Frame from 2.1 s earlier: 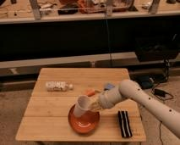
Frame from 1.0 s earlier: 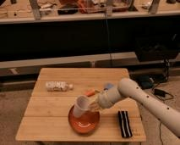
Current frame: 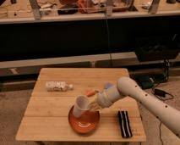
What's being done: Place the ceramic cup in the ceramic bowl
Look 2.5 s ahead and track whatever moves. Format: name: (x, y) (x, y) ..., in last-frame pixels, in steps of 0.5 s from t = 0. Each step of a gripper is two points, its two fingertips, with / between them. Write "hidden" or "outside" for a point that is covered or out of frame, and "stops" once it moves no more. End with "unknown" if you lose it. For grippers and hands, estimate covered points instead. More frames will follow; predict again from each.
robot's right gripper: (88, 110)/(87, 109) (88, 110)/(87, 109) (88, 111)/(86, 108) (88, 111)/(84, 107) (89, 112)/(83, 106) (90, 112)/(82, 105)

